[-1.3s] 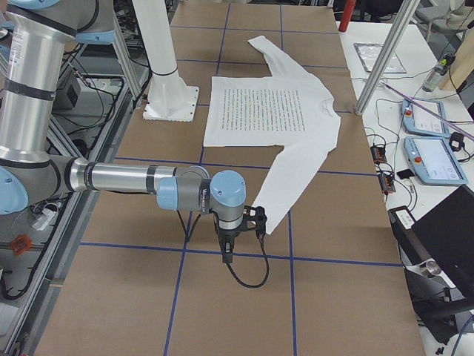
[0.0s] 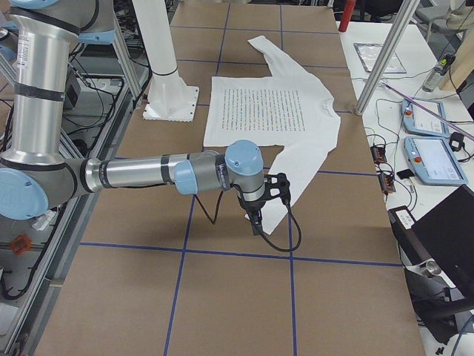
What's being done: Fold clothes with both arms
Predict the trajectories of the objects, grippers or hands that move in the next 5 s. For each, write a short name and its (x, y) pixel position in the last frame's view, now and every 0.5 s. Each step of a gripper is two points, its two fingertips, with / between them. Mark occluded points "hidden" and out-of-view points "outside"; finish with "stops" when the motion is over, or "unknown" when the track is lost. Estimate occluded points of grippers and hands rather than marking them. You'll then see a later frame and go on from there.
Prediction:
white long-sleeve printed shirt: (278, 121) (278, 121) (278, 121) (278, 121) (278, 121) (278, 121) (279, 120) (279, 118) (279, 116) (278, 112) (276, 108)
robot's right gripper: (254, 206)/(258, 231) (256, 208)/(254, 232) (256, 208)/(251, 229) (258, 205)/(253, 223) (258, 206)/(253, 223) (256, 210)/(252, 224) (256, 209)/(255, 214) (265, 197)/(265, 198) (295, 146)/(295, 146) (302, 97)/(302, 97) (291, 70)/(291, 70)

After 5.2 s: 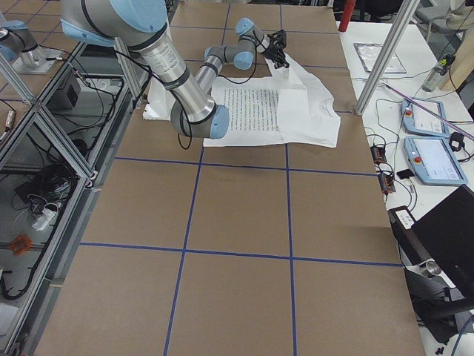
robot's left gripper: outside outside outside outside outside outside (273, 5)/(266, 11) (267, 18)/(262, 23) (260, 33)/(256, 38) (257, 38)/(254, 43) (255, 39)/(252, 44)
robot's right gripper: (288, 67)/(288, 67) (277, 69)/(277, 71) (272, 63)/(272, 73) (285, 80)/(282, 91) (313, 85)/(310, 97) (321, 113)/(323, 130) (294, 154)/(298, 174) (285, 159)/(288, 179) stops

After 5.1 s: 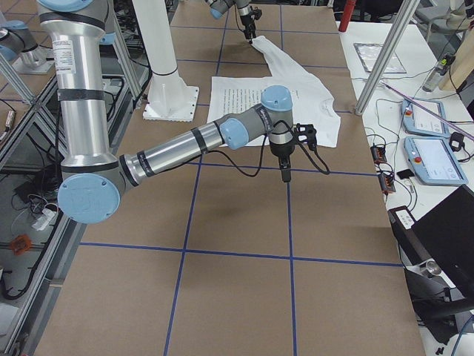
robot's left gripper: (255, 39)/(251, 44) (253, 41)/(251, 44) (254, 42)/(254, 43) (267, 43)/(267, 43) (289, 56)/(289, 57) (295, 76)/(295, 76) (282, 94)/(282, 94) (265, 106)/(265, 107) (261, 106)/(258, 109) (281, 81)/(274, 86) (297, 49)/(288, 54)
robot's right gripper: (284, 161)/(287, 181) (284, 160)/(287, 180) (284, 160)/(287, 180) (285, 160)/(287, 180) (285, 161)/(287, 181) (285, 161)/(288, 181) (285, 162)/(287, 182) (285, 162)/(287, 182) (286, 157)/(289, 177) (290, 129)/(292, 146) (287, 112)/(288, 125)

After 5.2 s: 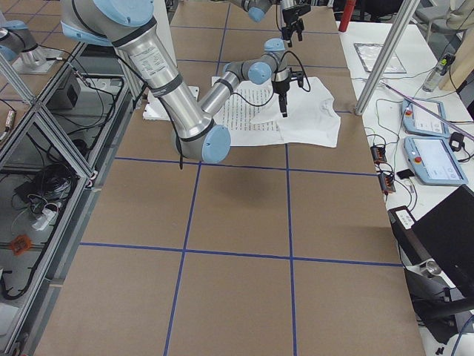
robot's left gripper: (300, 42)/(290, 48) (301, 40)/(291, 46) (300, 40)/(291, 46) (300, 40)/(291, 46) (300, 41)/(290, 46) (299, 41)/(290, 47) (284, 46)/(276, 51) (251, 59)/(246, 64) (234, 67)/(230, 73) (223, 71)/(220, 78) (217, 76)/(216, 80)
robot's right gripper: (285, 106)/(285, 117) (281, 101)/(279, 109) (275, 110)/(274, 116) (271, 119)/(271, 122) (284, 131)/(289, 133) (289, 125)/(294, 131) (269, 112)/(270, 126) (245, 135)/(243, 151) (233, 135)/(229, 151) (225, 135)/(221, 149) (224, 135)/(220, 149)

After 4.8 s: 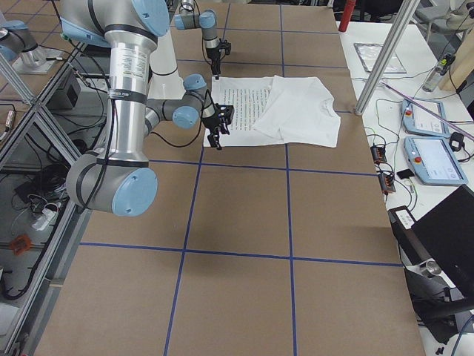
robot's right gripper: (224, 135)/(220, 149) (224, 135)/(220, 149) (223, 135)/(219, 149) (216, 130)/(212, 144) (211, 127)/(207, 141) (211, 128)/(207, 142) (211, 136)/(207, 148) (209, 138)/(206, 148) (208, 138)/(205, 148) (208, 139)/(205, 147) (208, 142)/(208, 143)

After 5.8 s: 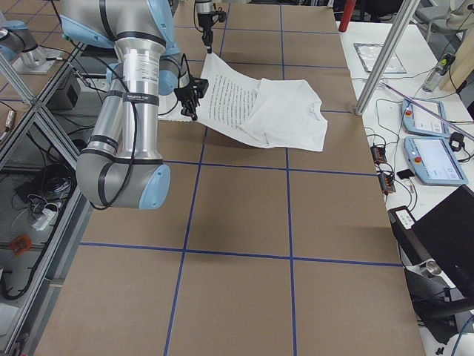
white long-sleeve printed shirt: (260, 109) (261, 110) (262, 110) (266, 112) (269, 113) stops
robot's left gripper: (210, 53)/(210, 53) (209, 39)/(209, 40) (239, 39)/(239, 39) (265, 44)/(265, 44) (281, 63)/(281, 63) (287, 76)/(287, 76) (286, 77)/(286, 77) (280, 66)/(277, 72) (257, 66)/(253, 73) (246, 76)/(243, 80) (241, 80)/(241, 80)
robot's right gripper: (196, 119)/(195, 120) (196, 103)/(195, 104) (225, 96)/(224, 96) (257, 101)/(257, 101) (279, 118)/(279, 119) (287, 133)/(287, 133) (286, 134)/(286, 135) (287, 126)/(285, 134) stops

